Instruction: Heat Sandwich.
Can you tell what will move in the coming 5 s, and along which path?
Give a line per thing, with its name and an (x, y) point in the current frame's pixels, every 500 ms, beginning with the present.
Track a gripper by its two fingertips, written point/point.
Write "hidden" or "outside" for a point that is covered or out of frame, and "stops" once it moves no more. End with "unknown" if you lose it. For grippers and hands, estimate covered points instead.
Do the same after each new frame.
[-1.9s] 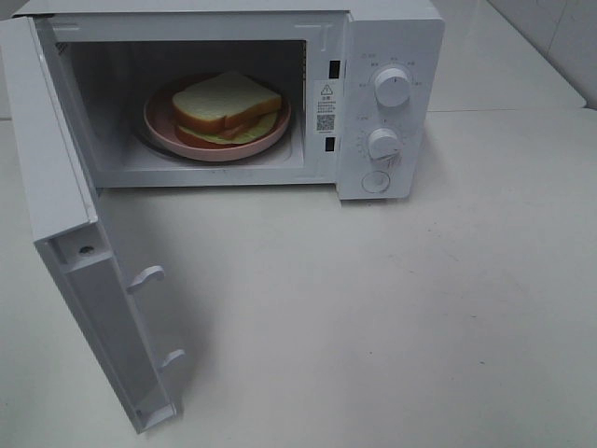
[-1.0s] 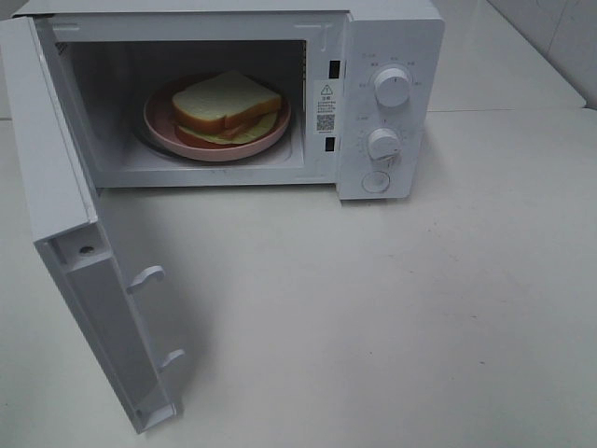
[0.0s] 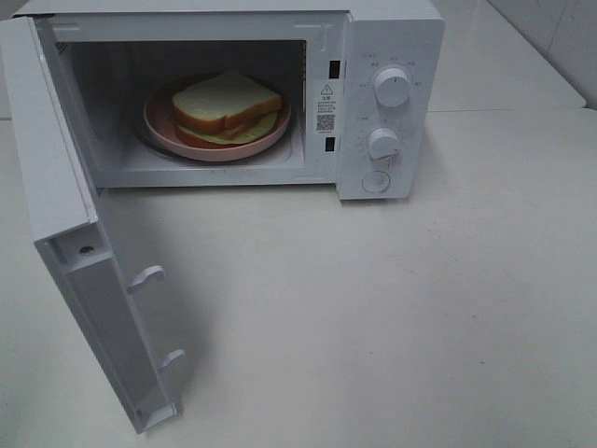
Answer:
white microwave door: (80, 215) (80, 215) (80, 215) (80, 215) (80, 215) (80, 215) (102, 207) (145, 182) (180, 153) (192, 133) (194, 122)
left gripper: outside outside outside outside outside outside (56, 161)/(61, 171) (95, 143)/(101, 152) (149, 125)/(157, 132) (198, 119)/(208, 123) (229, 114)/(240, 117)

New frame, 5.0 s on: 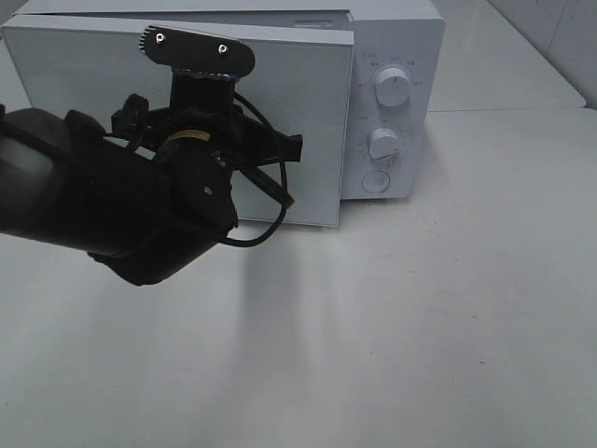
left gripper: (229, 114)/(240, 117) (246, 110)/(257, 113) (251, 110)/(261, 113) (256, 107)/(267, 110) (258, 106)/(269, 109) (262, 109)/(272, 112) (266, 114)/(276, 119) (277, 125)/(285, 133) (200, 163)/(211, 174) outside outside

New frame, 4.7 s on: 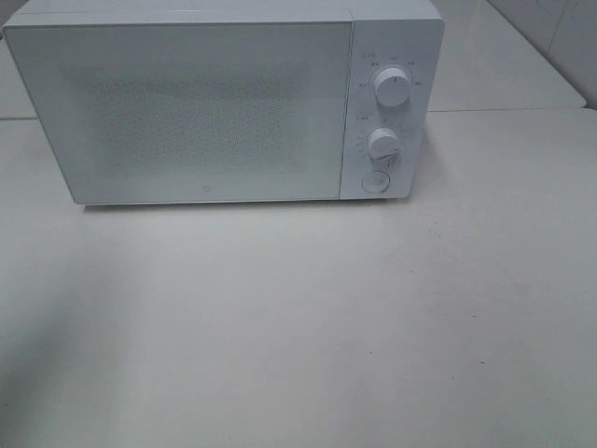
right gripper: outside outside outside outside outside outside outside outside outside (554, 95)/(561, 72) (462, 108)/(466, 87)

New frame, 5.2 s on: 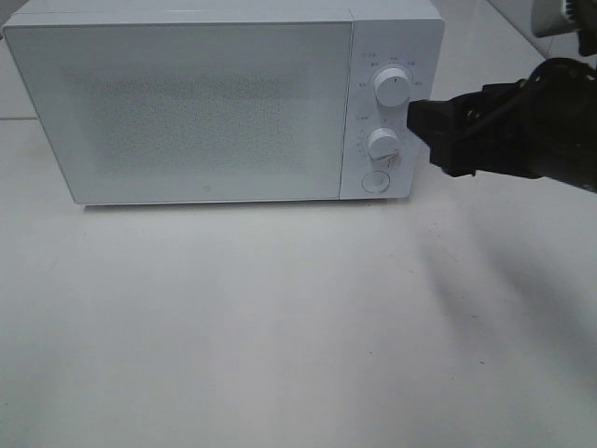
right gripper: (409, 123)/(414, 105) (373, 138)/(409, 129) (367, 142)/(407, 134) (361, 146)/(406, 140) (354, 149)/(405, 146) (360, 148)/(403, 145) (362, 146)/(401, 145) (366, 145)/(398, 145) (369, 141)/(397, 148) (375, 136)/(391, 153) (382, 131)/(385, 157)

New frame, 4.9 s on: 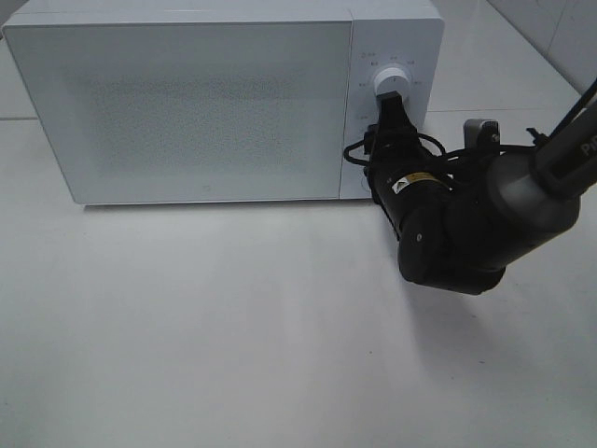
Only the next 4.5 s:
right gripper: (382, 132)/(385, 157) (385, 131)/(382, 157) (381, 125)/(378, 163) (372, 117)/(374, 169) (368, 106)/(378, 163) (383, 96)/(396, 138) (359, 144)/(382, 143) (336, 182)/(366, 147) (378, 187)/(393, 198) (486, 188)/(491, 241)

